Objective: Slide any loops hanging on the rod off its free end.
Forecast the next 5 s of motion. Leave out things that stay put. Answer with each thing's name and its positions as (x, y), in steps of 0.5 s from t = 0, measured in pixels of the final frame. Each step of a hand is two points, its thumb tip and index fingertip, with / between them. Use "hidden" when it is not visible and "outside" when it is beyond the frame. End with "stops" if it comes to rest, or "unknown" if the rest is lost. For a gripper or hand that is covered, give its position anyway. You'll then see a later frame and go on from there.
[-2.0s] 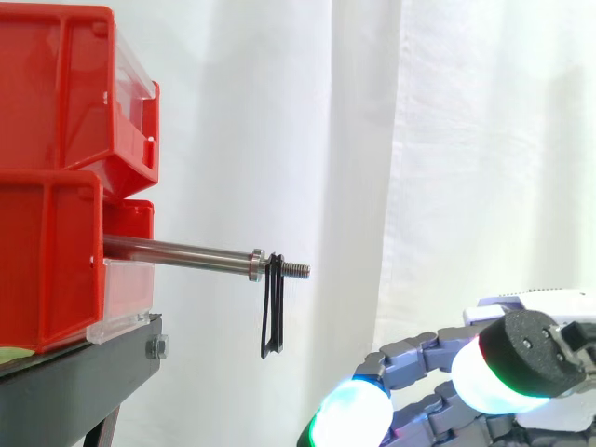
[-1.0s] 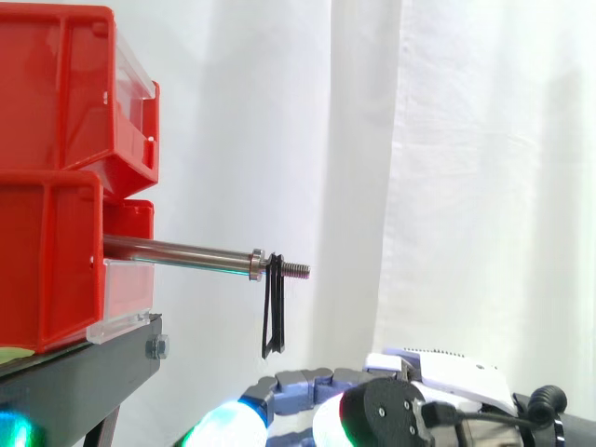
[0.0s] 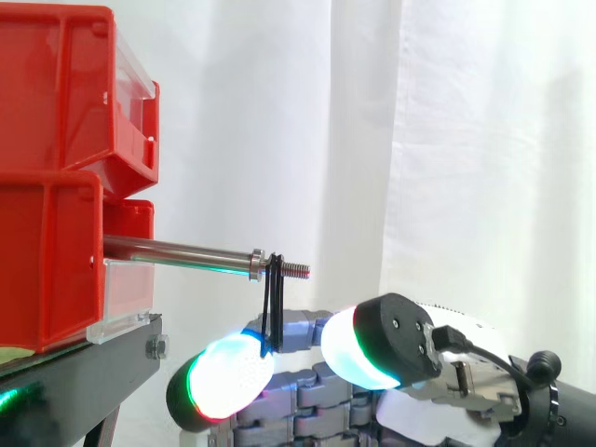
black rubber loop: (268, 305) (268, 305) (268, 305) (272, 305) (274, 305) (274, 305) (274, 304) (273, 303) (272, 301) (271, 299) (274, 294)
black rubber loop: (275, 304) (275, 304) (275, 304) (278, 303) (280, 303) (280, 303) (281, 303) (283, 303) (285, 304) (287, 304) (281, 297)
black rubber loop: (279, 304) (279, 304) (279, 304) (283, 303) (285, 303) (286, 303) (287, 303) (290, 303) (292, 304) (295, 304) (291, 297)
robot hand with glowing fingertips: (326, 346)/(258, 359) (311, 326)/(249, 336) (308, 331)/(249, 339) (306, 327)/(265, 341) (301, 327)/(274, 343) (295, 330)/(279, 345) (289, 331)/(282, 346) (288, 328)/(281, 342) (287, 325)/(281, 338) (285, 320)/(280, 333) (291, 314)/(284, 322)

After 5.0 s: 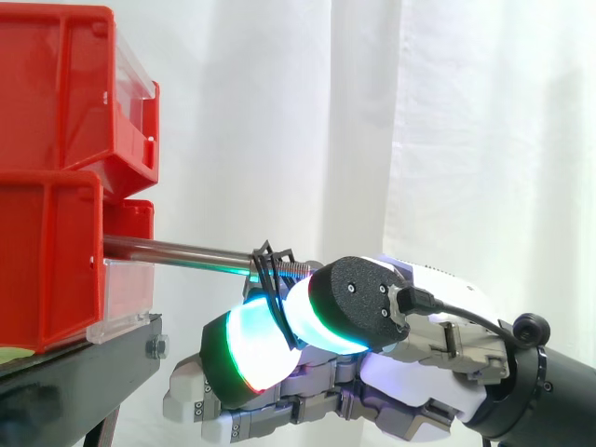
black rubber loop: (274, 294) (273, 274) (314, 290) (356, 306) (380, 317) (404, 327) (411, 328) (409, 328) (408, 321) (408, 318) (412, 315)
black rubber loop: (281, 297) (285, 272) (324, 287) (363, 303) (398, 320) (433, 338) (443, 340) (442, 342) (444, 337) stops
black rubber loop: (291, 297) (296, 268) (333, 284) (370, 301) (404, 316) (439, 330) (448, 333) (449, 334) (449, 320) (449, 325) (454, 329)
robot hand with glowing fingertips: (291, 314)/(284, 322) (302, 284)/(294, 297) (338, 297)/(332, 309) (374, 309)/(369, 320) (407, 309)/(390, 316) (439, 309)/(411, 311) (447, 313)/(417, 310) (452, 316)/(417, 310) (442, 307)/(415, 307) (449, 304)/(415, 303) (442, 294)/(416, 303)

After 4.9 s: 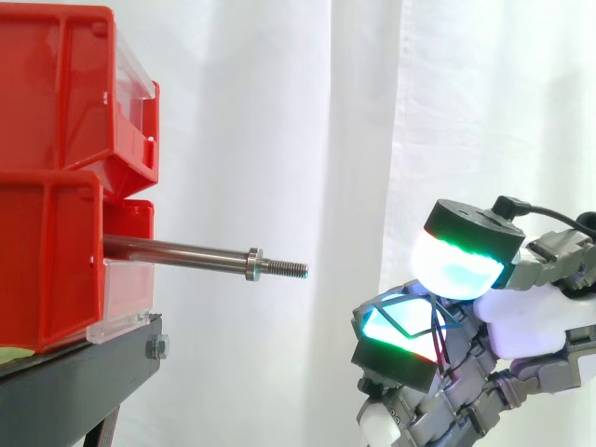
black rubber loop: (410, 316) (419, 313) (422, 317) (426, 318) (434, 320) (442, 320) (457, 325) (470, 331) (466, 324) stops
black rubber loop: (444, 337) (456, 329) (455, 340) (450, 371) hidden hidden hidden hidden hidden hidden hidden
black rubber loop: (452, 330) (462, 326) (461, 333) (460, 360) hidden hidden hidden hidden hidden hidden hidden
robot hand with glowing fingertips: (444, 292)/(415, 303) (438, 298)/(418, 303) (443, 299)/(418, 302) (449, 294)/(417, 298) (445, 293)/(416, 296) (443, 301)/(420, 302) (456, 310)/(434, 311) (468, 314)/(445, 314) (465, 308)/(443, 308) stops

